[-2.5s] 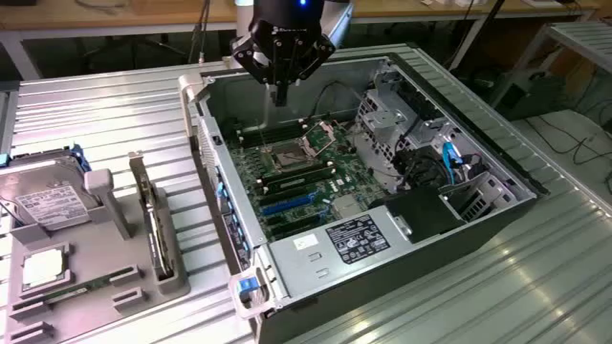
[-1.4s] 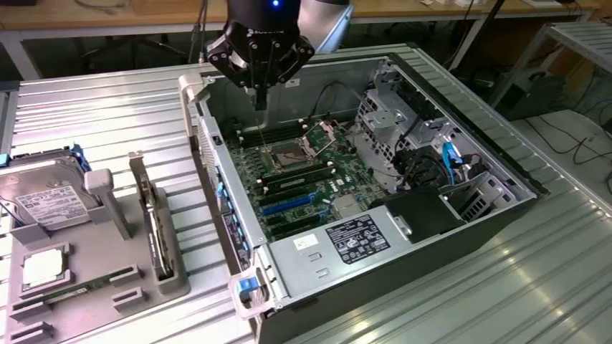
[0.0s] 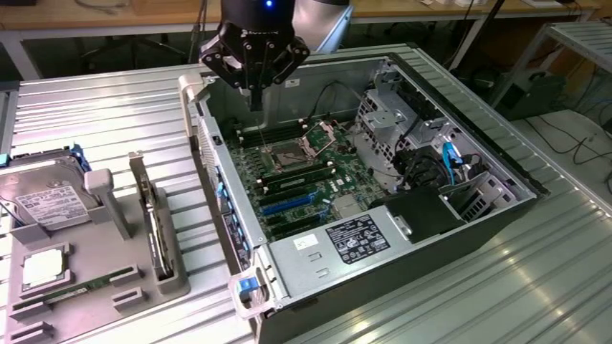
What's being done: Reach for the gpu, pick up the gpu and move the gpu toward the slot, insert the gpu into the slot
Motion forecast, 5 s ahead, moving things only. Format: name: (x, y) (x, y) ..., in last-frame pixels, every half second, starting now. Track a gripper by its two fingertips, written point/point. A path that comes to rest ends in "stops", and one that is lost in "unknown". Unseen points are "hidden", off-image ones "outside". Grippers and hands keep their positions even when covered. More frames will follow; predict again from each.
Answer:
gripper: (255, 106)/(255, 106) (253, 106)/(253, 106) (252, 107)/(251, 107) (250, 107)/(250, 107) (248, 108)/(247, 108) (246, 108)/(245, 108) (243, 109)/(243, 109) (240, 110)/(239, 110) (236, 111)/(236, 111) stops

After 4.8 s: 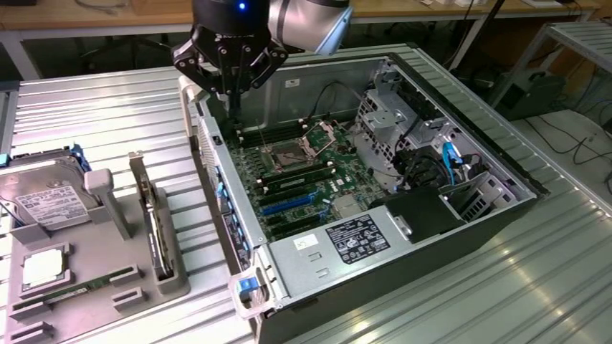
gripper: (234, 111)/(233, 111) (232, 111)/(232, 112) (231, 112)/(231, 112) (230, 112)/(229, 112) (228, 113)/(228, 113) (226, 113)/(225, 113) (224, 114)/(224, 114) (222, 114)/(222, 114) (220, 115)/(220, 115) stops

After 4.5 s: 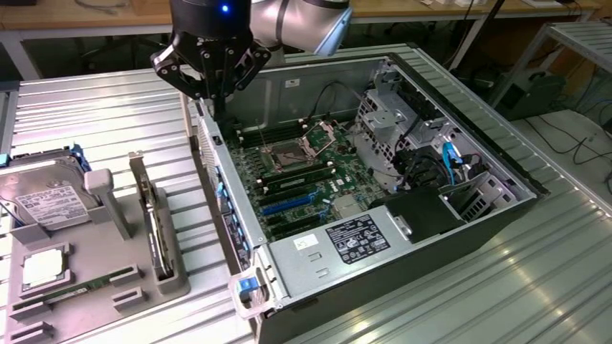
gripper: (219, 115)/(218, 115) (217, 116)/(216, 116) (215, 116)/(215, 116) (213, 117)/(213, 117) (212, 117)/(211, 118) (210, 118)/(209, 118) (208, 119)/(208, 119) (206, 119)/(206, 120) (205, 120)/(204, 120) stops

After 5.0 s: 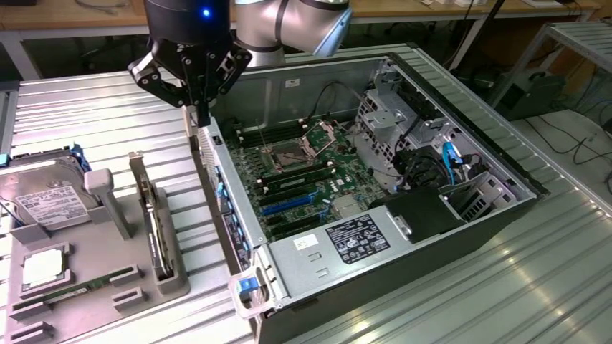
gripper: (202, 121)/(201, 122) (200, 122)/(200, 122) (199, 123)/(198, 123) (198, 123)/(197, 123) (196, 124)/(196, 124) (195, 125)/(195, 125) (194, 125)/(193, 126) (192, 126)/(192, 126) (191, 127)/(190, 127) (187, 128)/(187, 129) (186, 130)/(186, 130)

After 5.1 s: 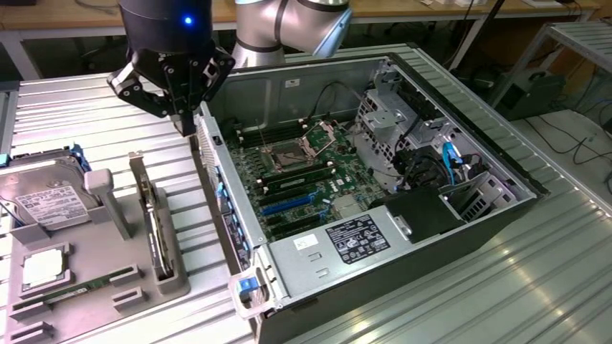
gripper: (186, 130)/(186, 130) (187, 131)/(187, 131) (188, 131)/(187, 131) (188, 131)/(187, 132) (188, 132)/(187, 132) (187, 132)/(186, 132) (186, 133)/(185, 133) (179, 135)/(179, 135) (175, 140)/(175, 140) (170, 147)/(170, 147) (154, 153)/(154, 153)

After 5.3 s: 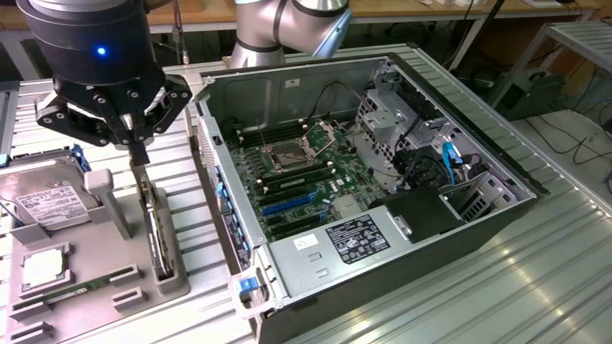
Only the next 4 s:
gripper: (143, 158)/(142, 158) (139, 160)/(138, 160) (139, 160)/(138, 160) (139, 160)/(138, 160) (148, 157)/(129, 162) (159, 153)/(116, 164) (162, 153)/(113, 164) (159, 155)/(109, 166) (156, 158)/(106, 168)

